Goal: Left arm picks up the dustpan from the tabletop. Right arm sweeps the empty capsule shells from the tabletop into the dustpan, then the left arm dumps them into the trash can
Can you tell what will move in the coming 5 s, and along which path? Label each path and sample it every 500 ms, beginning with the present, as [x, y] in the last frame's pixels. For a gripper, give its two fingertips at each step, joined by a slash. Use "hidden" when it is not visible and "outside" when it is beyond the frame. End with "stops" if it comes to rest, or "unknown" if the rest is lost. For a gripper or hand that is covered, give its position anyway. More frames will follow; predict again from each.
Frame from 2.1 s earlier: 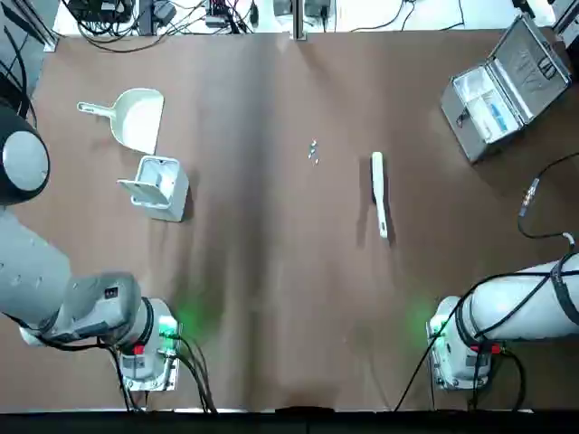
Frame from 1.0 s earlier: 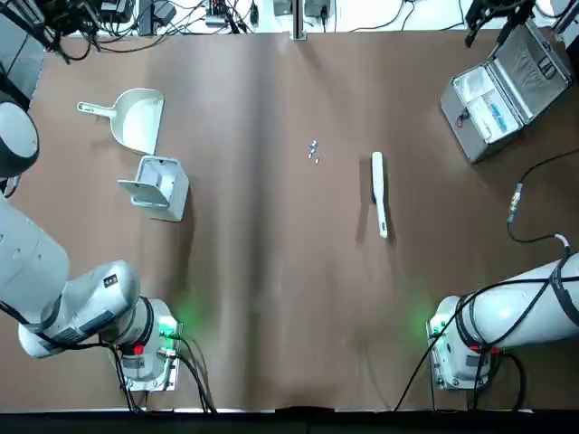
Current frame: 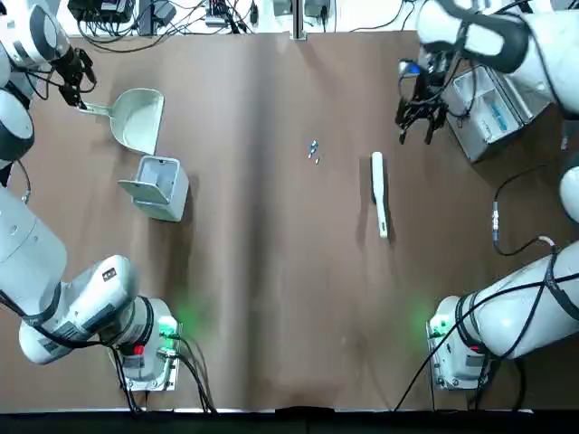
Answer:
pale green dustpan: [132, 118] [132, 118] [132, 118] [132, 118] [133, 117] [139, 110] [146, 103] [163, 103] [192, 111] [221, 118] [231, 126]
left gripper: [84, 109]/[95, 83] [83, 120]/[94, 95] [86, 127]/[96, 102] [88, 128]/[97, 106] [92, 122]/[98, 107] [99, 108]/[104, 96] [105, 94]/[110, 85] [122, 90]/[127, 82] [152, 98]/[156, 90] [180, 106]/[184, 97] [191, 113]/[195, 105]
right gripper: [402, 143]/[427, 144] [383, 171]/[407, 172] [373, 197]/[396, 196] [372, 211]/[392, 209] [373, 214]/[392, 212] [372, 212]/[391, 211] [371, 211]/[390, 210] [371, 211]/[389, 211] [371, 214]/[388, 214] stops

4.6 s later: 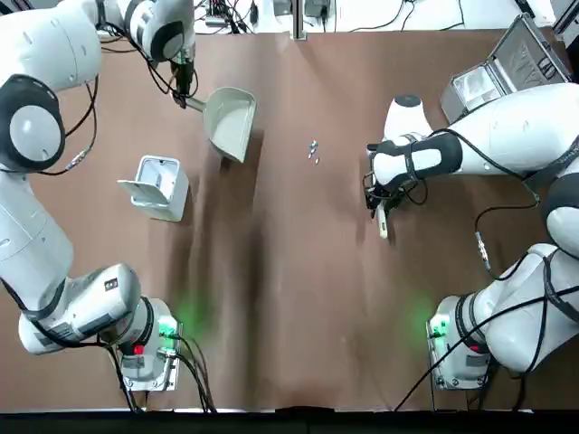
pale green dustpan: [224, 121] [233, 127] [242, 133] [255, 140] [268, 149] [277, 148] [279, 147] stops
white hand brush: [379, 193] [379, 191] [377, 185] [370, 154] [360, 138] [346, 147] [337, 149] [328, 152] [320, 154] [313, 157] [306, 159]
left gripper: [184, 108]/[187, 99] [193, 114]/[197, 106] [203, 121]/[207, 113] [216, 129]/[220, 121] [230, 139]/[233, 131] [240, 141]/[243, 133] [242, 140]/[245, 132] stops
right gripper: [373, 217]/[387, 216] [374, 216]/[386, 215] [375, 210]/[384, 209] [366, 180]/[376, 179] [354, 164]/[363, 164] [339, 170]/[348, 170] [330, 173]/[339, 173] [321, 175]/[330, 175] [313, 177]/[322, 178] [305, 180]/[314, 181] [297, 183]/[306, 184]

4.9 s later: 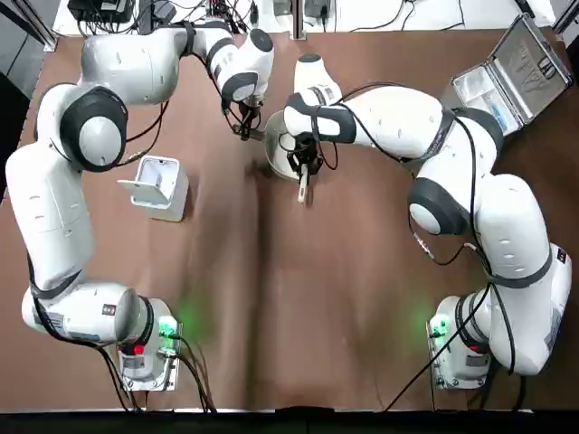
white hand brush: [308, 158] [300, 162] [291, 165] [290, 158] [289, 149] [290, 137] [300, 111] [329, 83] [359, 68] [348, 82] [302, 118]
right gripper: [299, 182]/[308, 183] [291, 185]/[300, 186] [283, 189]/[292, 190] [280, 179]/[289, 181] [277, 170]/[287, 172] [278, 160]/[288, 163] [289, 140]/[299, 143] [318, 110]/[328, 113] [349, 92]/[359, 93] [339, 105]/[349, 106] [294, 140]/[304, 141]

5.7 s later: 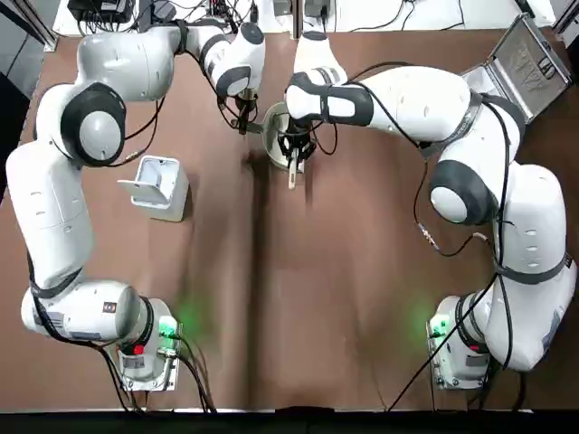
pale green dustpan: [279, 136] [279, 136] [279, 136] [279, 136] [278, 132] [279, 120] [277, 98] [267, 78] [242, 65] [207, 60] [168, 60]
white hand brush: [296, 143] [291, 164] [292, 176] [293, 179] [301, 163] [325, 135] [366, 121] [391, 159] [395, 184] [390, 186] [386, 192]
blue and white capsule shells: hidden hidden hidden hidden hidden [283, 123] [278, 99] [263, 78] [237, 68] [207, 64] [168, 65]
left gripper: [242, 133]/[244, 125] [242, 133]/[244, 125] [242, 133]/[244, 125] [242, 133]/[244, 125] [241, 131]/[243, 122] [240, 121]/[242, 113] [237, 104]/[239, 95] [226, 87]/[228, 78] [201, 75]/[204, 65] [168, 69]/[172, 59] [132, 67]/[135, 57]
right gripper: [289, 167]/[299, 168] [283, 187]/[292, 188] [286, 201]/[296, 201] [288, 207]/[298, 207] [297, 193]/[307, 193] [323, 166]/[333, 165] [368, 150]/[378, 147] [394, 184]/[404, 180] [398, 209]/[408, 205] [392, 211]/[402, 208] [387, 216]/[397, 213]

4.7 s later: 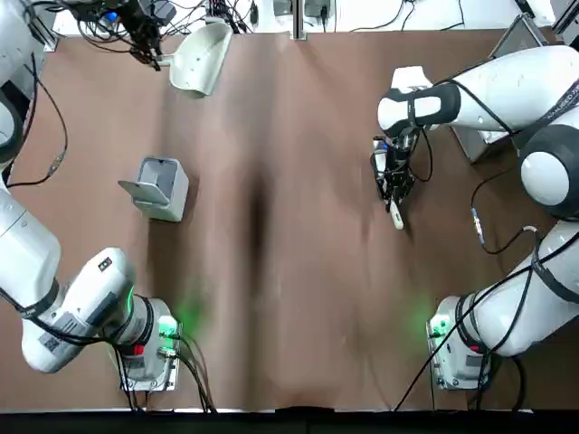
pale green dustpan: [195, 60] [156, 60] [141, 60] [143, 71] [139, 82] [141, 89] [140, 98] [139, 104] [136, 103] [136, 107] [136, 111]
blue and white capsule shells: [197, 62] [155, 66] [138, 73] [137, 84] [133, 94] [135, 99] [133, 104] [131, 111] [128, 115] [127, 123] [126, 130]
left gripper: [157, 69]/[161, 59] [120, 66]/[124, 56] [103, 60]/[108, 50] [104, 65]/[109, 55] [103, 73]/[109, 63] [103, 77]/[108, 67] [100, 78]/[105, 69] [97, 83]/[102, 74] [92, 86]/[98, 77] stops
right gripper: [388, 212]/[398, 209] [386, 218]/[397, 215] [384, 220]/[401, 218] [382, 196]/[407, 194] [400, 130]/[427, 133] [445, 61]/[473, 66] outside outside outside outside outside

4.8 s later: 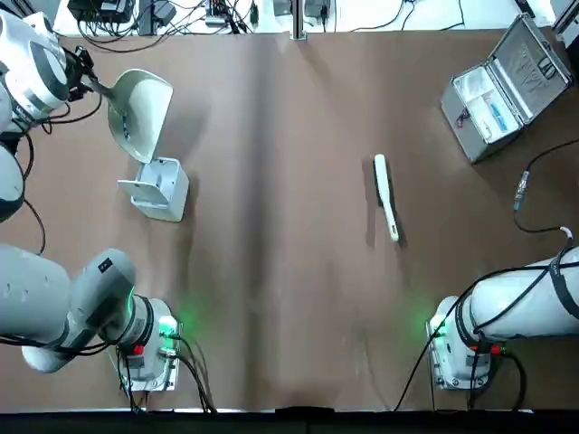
pale green dustpan: [136, 110] [135, 112] [135, 115] [136, 116] [138, 117] [138, 120] [135, 120] [128, 117] [126, 116] [126, 121] [133, 119]
blue and white capsule shells: [126, 128] [125, 133] [125, 138] [128, 144] [135, 152] [136, 157] [132, 157] [126, 154] [122, 154] [121, 159] [132, 160]
left gripper: [91, 89]/[97, 80] [90, 89]/[95, 80] [88, 89]/[94, 80] [89, 89]/[94, 80] [92, 88]/[97, 79] [92, 91]/[97, 82] [88, 90]/[94, 81] [80, 85]/[85, 76] [76, 83]/[81, 73] [76, 87]/[81, 78] [84, 86]/[89, 77]

